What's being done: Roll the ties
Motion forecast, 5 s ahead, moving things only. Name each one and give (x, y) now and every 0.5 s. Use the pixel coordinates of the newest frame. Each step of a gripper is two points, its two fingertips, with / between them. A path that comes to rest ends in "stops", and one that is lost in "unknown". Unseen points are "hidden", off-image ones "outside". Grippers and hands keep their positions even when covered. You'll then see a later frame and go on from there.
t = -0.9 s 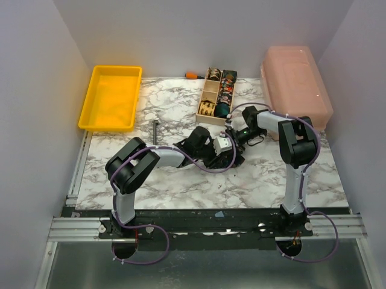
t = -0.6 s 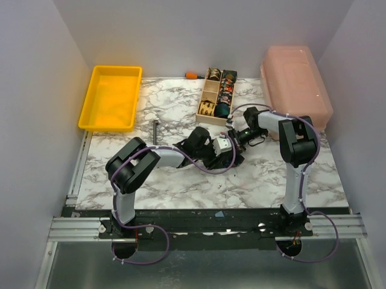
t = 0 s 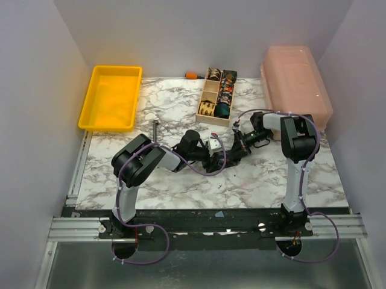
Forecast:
dark patterned rolled tie: (223, 160) (224, 159) (227, 159) (228, 158) (227, 159) (227, 160) (227, 161) (227, 161) (226, 160) (223, 160) (227, 145)
robot's left gripper: (222, 156)/(225, 167) (224, 158)/(226, 164) (222, 157)/(224, 164) (222, 158)/(224, 164) (226, 157)/(228, 166) (225, 159)/(227, 166) (225, 159)/(226, 166) (225, 159)/(226, 166) (223, 157)/(225, 166) (221, 156)/(223, 169) (210, 145)/(216, 163)
robot's right gripper: (228, 160)/(228, 160) (229, 160)/(230, 161) (229, 154)/(234, 156) (228, 159)/(228, 159) (229, 161)/(229, 161) (229, 160)/(235, 162) (226, 153)/(237, 158) (225, 159)/(231, 164) (226, 159)/(226, 159) (227, 160)/(227, 160) (232, 147)/(232, 147)

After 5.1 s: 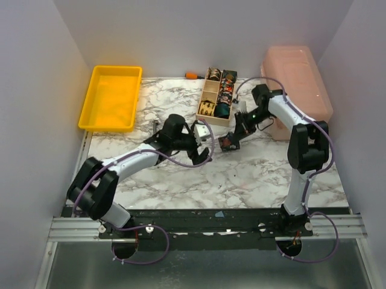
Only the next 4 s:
dark patterned rolled tie: (228, 143) (224, 94) (212, 93) (212, 97) (212, 101) hidden hidden (222, 111) (221, 110)
wooden divided box of ties: (217, 98) (217, 98) (218, 98) (219, 99) (221, 100) (227, 105) (227, 106) stops
robot's left gripper: (207, 141)/(212, 160) (175, 145)/(186, 162) (166, 151)/(178, 167) (164, 151)/(176, 167) (163, 151)/(176, 167) (162, 151)/(175, 167) (162, 151)/(175, 167) (161, 151)/(175, 167) (154, 131)/(171, 144)
robot's right gripper: (233, 141)/(233, 141) (229, 95)/(229, 95) (219, 83)/(219, 83) (215, 98)/(215, 98) (219, 104)/(219, 104) (224, 109)/(224, 109) (222, 115)/(223, 106) (218, 111)/(221, 99) (221, 93)/(233, 77)

